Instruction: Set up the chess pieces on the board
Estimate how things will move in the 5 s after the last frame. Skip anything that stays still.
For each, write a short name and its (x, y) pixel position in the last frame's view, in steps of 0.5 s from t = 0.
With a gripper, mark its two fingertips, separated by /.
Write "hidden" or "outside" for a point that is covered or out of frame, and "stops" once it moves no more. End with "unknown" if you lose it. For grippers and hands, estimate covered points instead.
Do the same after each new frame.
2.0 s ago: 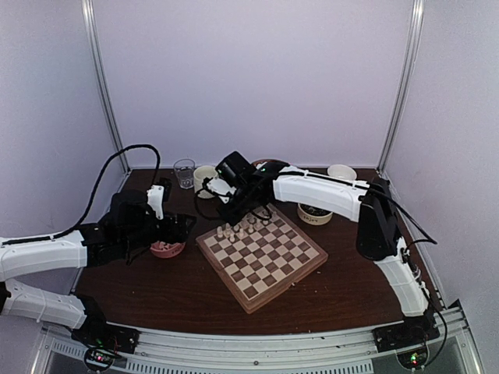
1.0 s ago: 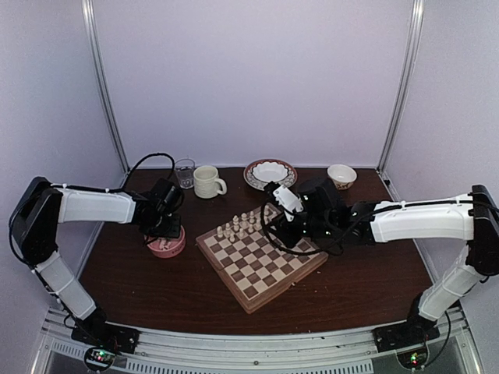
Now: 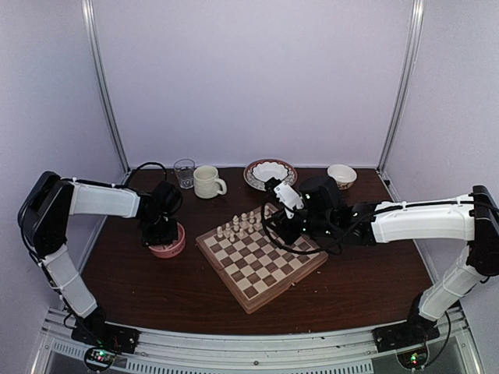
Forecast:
white chess pawn: (161, 245) hidden (195, 217) (226, 233) (253, 244) hidden hidden hidden (266, 266) (280, 247) hidden
robot's left gripper: (164, 241)/(168, 241) (164, 228)/(168, 228) (186, 222)/(189, 223) (217, 239)/(220, 242) (248, 268)/(249, 274) (251, 270)/(252, 275) (253, 272)/(254, 277) (256, 274)/(256, 279) (257, 272)/(257, 277) (230, 226)/(233, 231) (200, 211)/(204, 213)
robot's right gripper: (266, 222)/(273, 217) (265, 222)/(272, 217) (253, 226)/(260, 220) (258, 237)/(265, 234) (259, 248)/(266, 248) (256, 265)/(263, 264) (255, 268)/(261, 267) (255, 269)/(258, 268) (264, 255)/(266, 255) (279, 240)/(281, 238) (252, 263)/(254, 260)

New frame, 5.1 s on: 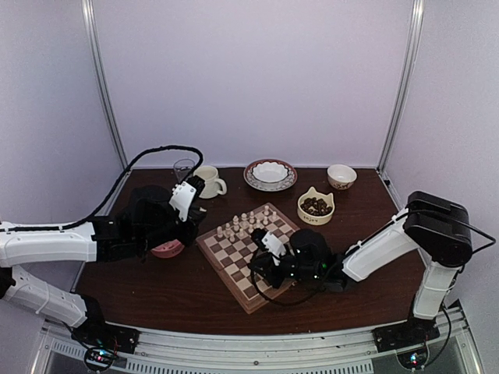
robot's left gripper: (200, 211)/(204, 214) (201, 213)/(205, 215) (196, 214)/(200, 216) (181, 213)/(185, 213) (161, 232)/(165, 231) stops
robot's right gripper: (248, 265)/(251, 262) (246, 264)/(253, 254) (254, 251)/(265, 237) (259, 258)/(274, 239) (254, 274)/(263, 261) (251, 272)/(258, 263) (248, 269)/(251, 265) (229, 254)/(232, 250) (213, 247)/(216, 243) (210, 241)/(213, 238) (209, 240)/(213, 237)

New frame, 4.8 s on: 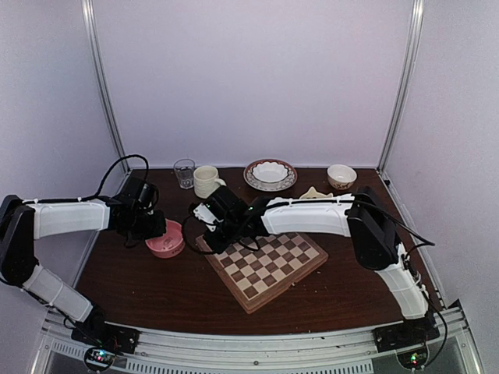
white chess piece: hidden hidden hidden hidden hidden hidden hidden hidden (189, 218) (236, 226) (248, 221)
robot's left gripper: (159, 230)/(163, 229) (159, 230)/(163, 229) (159, 230)/(163, 229) (159, 230)/(163, 229) (160, 230)/(163, 229) (160, 230)/(164, 230) (160, 230)/(164, 230) (163, 227)/(167, 225) (193, 217)/(196, 214) (234, 228)/(236, 225) (245, 224)/(247, 220)
robot's right gripper: (209, 240)/(212, 237) (209, 238)/(213, 234) (209, 237)/(212, 234) (210, 236)/(212, 234) (209, 234)/(211, 232) (208, 234)/(210, 232) (205, 237)/(213, 230) (207, 218)/(218, 208) (240, 230)/(252, 219) (251, 239)/(264, 227) (248, 238)/(258, 228)

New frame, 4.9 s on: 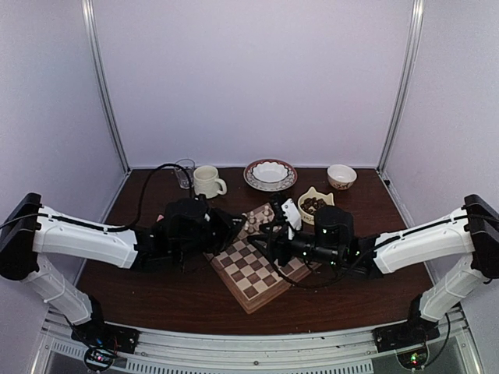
white chess piece: (246, 221) (253, 222) (255, 222) (258, 223) (262, 223) (266, 224) hidden hidden hidden hidden hidden
robot's left gripper: (243, 222)/(245, 218) (251, 226)/(253, 222) (253, 225)/(254, 222) (252, 225)/(254, 221) (251, 226)/(255, 217) (190, 209)/(203, 195) (144, 201)/(167, 200) (142, 204)/(167, 210) (141, 202)/(167, 208) (143, 196)/(170, 200) (147, 205)/(178, 213)
robot's right gripper: (248, 239)/(259, 229) (248, 237)/(258, 229) (251, 231)/(260, 226) (251, 230)/(255, 228) (256, 228)/(258, 226) (268, 222)/(270, 221) (284, 255)/(286, 253) (293, 260)/(295, 257) (288, 264)/(296, 249) (291, 254)/(303, 241) (283, 253)/(295, 242)

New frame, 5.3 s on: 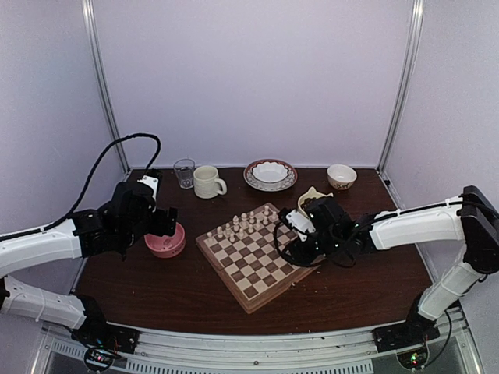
robot's right gripper: (282, 254)/(292, 246) (283, 258)/(291, 251) (284, 256)/(290, 250) (284, 257)/(289, 252) (285, 255)/(288, 252) (271, 227)/(274, 224) (255, 208)/(258, 206) (259, 209)/(263, 207) stops

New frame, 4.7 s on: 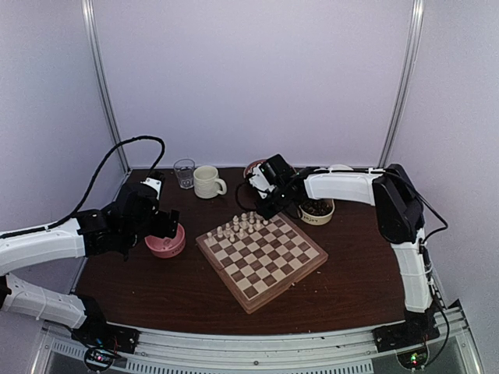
robot's left gripper: (146, 205)/(177, 214) (146, 206)/(177, 214) (146, 206)/(177, 214) (147, 206)/(177, 214) (149, 207)/(177, 215) (145, 212)/(175, 217) (141, 224)/(166, 226) (140, 222)/(161, 224) (145, 239)/(156, 238) (147, 243)/(149, 242) (137, 234)/(138, 233)
robot's right gripper: (259, 212)/(263, 210) (259, 211)/(262, 209) (257, 212)/(261, 209) (255, 207)/(261, 203) (253, 199)/(260, 195) (264, 220)/(289, 207) (279, 230)/(305, 218) (280, 227)/(306, 215) (283, 223)/(309, 212) stops

